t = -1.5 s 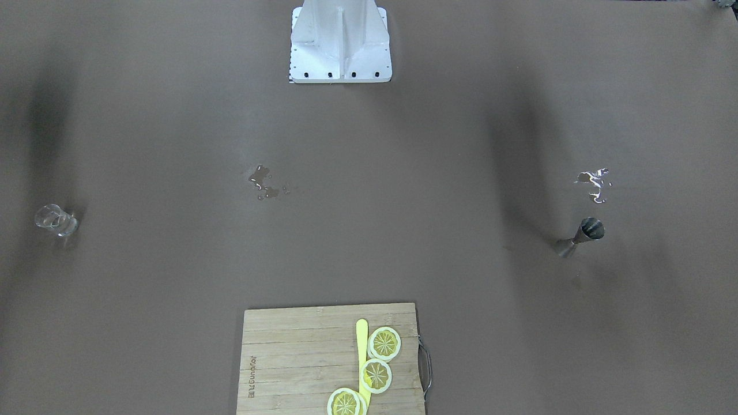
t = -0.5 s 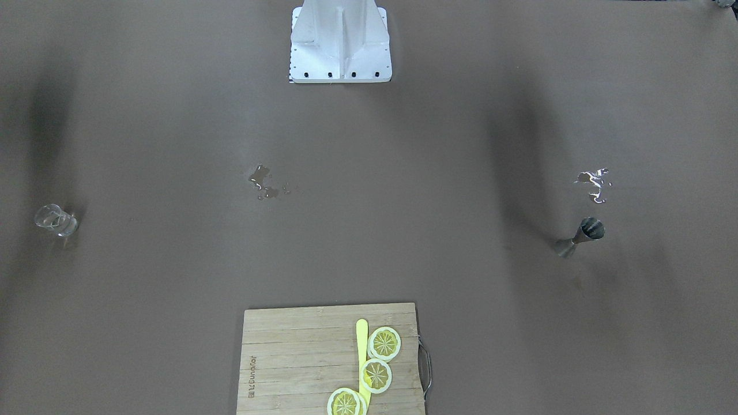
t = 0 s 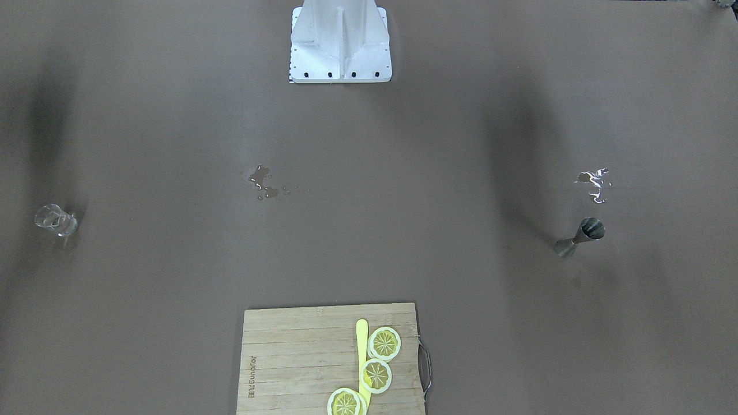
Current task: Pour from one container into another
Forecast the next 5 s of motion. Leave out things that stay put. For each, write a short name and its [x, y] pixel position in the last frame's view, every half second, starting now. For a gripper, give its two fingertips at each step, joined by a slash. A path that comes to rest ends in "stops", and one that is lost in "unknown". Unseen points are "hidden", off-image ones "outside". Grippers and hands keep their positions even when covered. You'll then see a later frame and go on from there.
robot's left gripper: outside outside outside outside outside outside outside/[713, 194] [722, 200]/[674, 209] [703, 198]/[656, 208] [677, 200]/[634, 214] [656, 203]/[615, 218]

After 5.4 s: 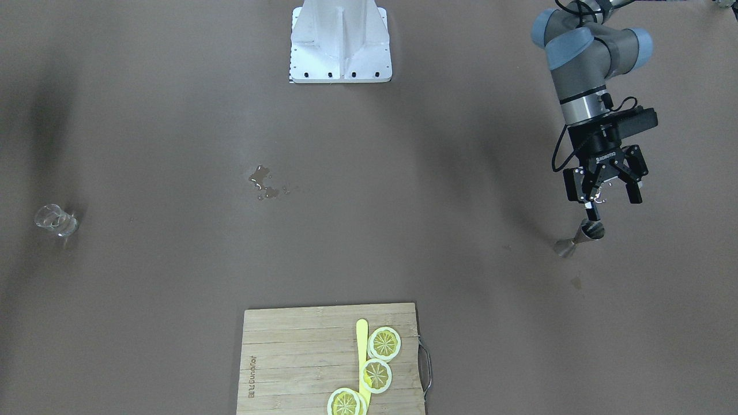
robot's left gripper: [637, 205]/[598, 221] [616, 213]/[579, 229] [608, 227]/[572, 244] [603, 230]/[570, 247] [600, 231]/[568, 248] [596, 234]/[569, 248] [591, 235]/[565, 248] [590, 237]/[568, 249] [589, 238]/[569, 248] stops
robot's right gripper: outside outside outside outside [19, 172]/outside [39, 156]/outside [46, 173]/[4, 199] [52, 183]/[15, 211] [62, 185]/[26, 216] [61, 189]/[25, 219] [65, 209]/[29, 239]

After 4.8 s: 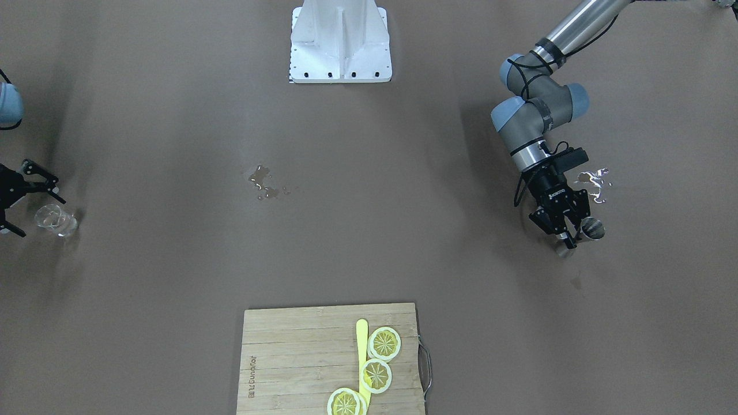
steel jigger: [581, 236] [581, 236] [581, 236] [581, 236] [582, 236] [583, 236] [583, 232] [574, 212] [565, 193] [536, 180] [507, 167]
robot's left gripper: [587, 241]/[574, 248] [587, 241]/[574, 248] [586, 242]/[574, 248] [585, 242]/[573, 249] [588, 243]/[576, 249] [589, 245]/[580, 249] [588, 244]/[580, 248] [588, 229]/[580, 232] [566, 207]/[558, 210] [548, 197]/[537, 198] [512, 188]/[501, 187]
robot's right gripper: [63, 202]/[26, 232] [70, 215]/[33, 245] [75, 218]/[38, 248] [79, 225]/[39, 252] [77, 232]/[34, 256] [84, 231]/[41, 253] [78, 229]/[33, 247] [83, 224]/[39, 240] [85, 223]/[44, 238] [83, 225]/[51, 237] [78, 224]/[55, 233]

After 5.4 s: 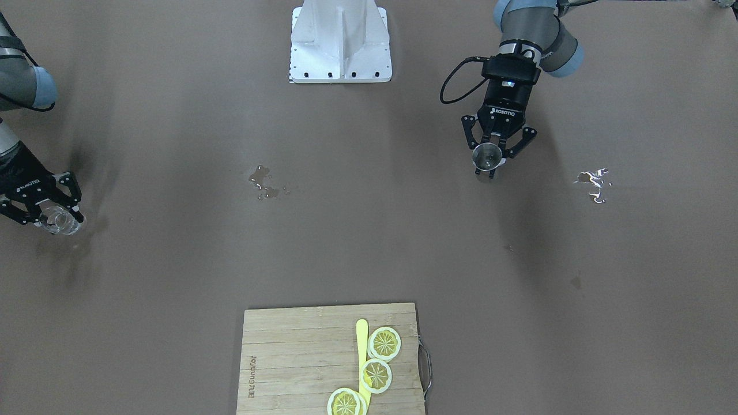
steel jigger: [487, 158] [454, 168] [422, 179] [385, 188] [349, 197] [320, 200] [307, 192] [299, 186] stops
small clear glass cup: [58, 219] [85, 209] [113, 199] [160, 188] [211, 177] [244, 165] [242, 153] [243, 146] [249, 149] [255, 152] [260, 155]
robot's left gripper: [490, 179]/[479, 176] [459, 171]/[450, 166] [423, 188]/[418, 181] [386, 219]/[383, 210] [347, 226]/[346, 217] [316, 212]/[316, 204] [301, 202]/[301, 194] [297, 199]/[297, 191] stops
robot's right gripper: [80, 222]/[57, 232] [89, 210]/[66, 222] [128, 197]/[108, 213] [185, 198]/[168, 220] [242, 171]/[228, 194] [257, 168]/[244, 189] [254, 148]/[240, 169] [252, 142]/[240, 163] [253, 144]/[243, 165] [259, 151]/[250, 172] [265, 157]/[256, 179]

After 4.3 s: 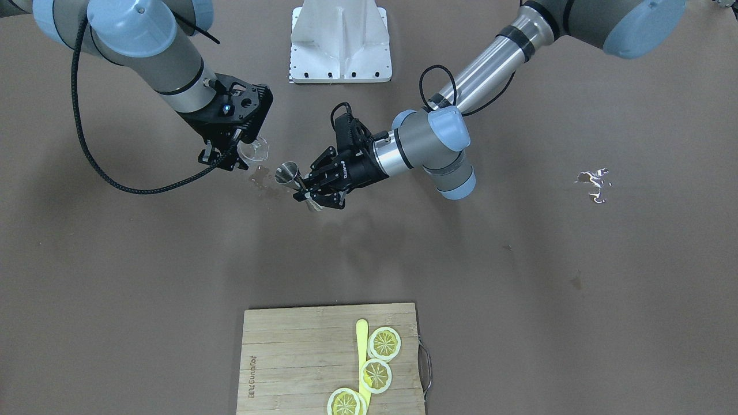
steel jigger: [297, 184] [297, 184] [297, 184] [296, 183] [296, 182] [296, 182] [296, 181] [295, 180] [294, 175] [292, 170] [309, 167]
small clear glass cup: [253, 150] [258, 153] [262, 157] [267, 160] [270, 160] [270, 160] [267, 159] [260, 160] [222, 169] [184, 177] [147, 186]
robot's right gripper: [255, 146]/[246, 168] [262, 153]/[252, 175] [267, 159]/[259, 181] [268, 156]/[260, 178] [266, 153]/[258, 176] [265, 152]/[258, 174] [265, 151]/[258, 174] [262, 156]/[255, 179] [248, 161]/[240, 185] [202, 173]/[190, 196] [163, 182]/[146, 202]

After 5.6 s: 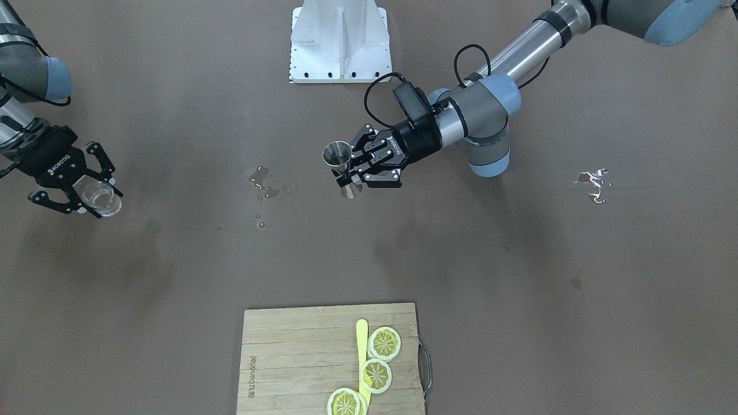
steel jigger: [341, 165] [366, 164] [382, 170] [404, 174] [442, 175] [480, 177] [513, 181] [532, 196] [550, 211] [572, 223] [592, 233]
small clear glass cup: [100, 198] [85, 202] [74, 201] [66, 200] [66, 202] [66, 204] [65, 205] [63, 203] [62, 202] [56, 203] [51, 205]
robot's left gripper: [336, 183]/[332, 175] [366, 185]/[360, 176] [378, 190]/[371, 182] [393, 196]/[385, 188] [433, 201]/[423, 195] [482, 193]/[470, 190] [515, 201]/[503, 200] [532, 214]/[521, 214] [552, 226]/[541, 227] [577, 238]/[567, 240] [597, 246]/[588, 250]
robot's right gripper: [122, 197]/[104, 215] [106, 201]/[87, 218] [93, 199]/[75, 216] [87, 200]/[70, 217] [88, 201]/[70, 218] [88, 205]/[71, 221] [86, 205]/[68, 221] [84, 204]/[67, 220] [83, 203]/[66, 219] [83, 196]/[59, 219] [83, 189]/[51, 220]

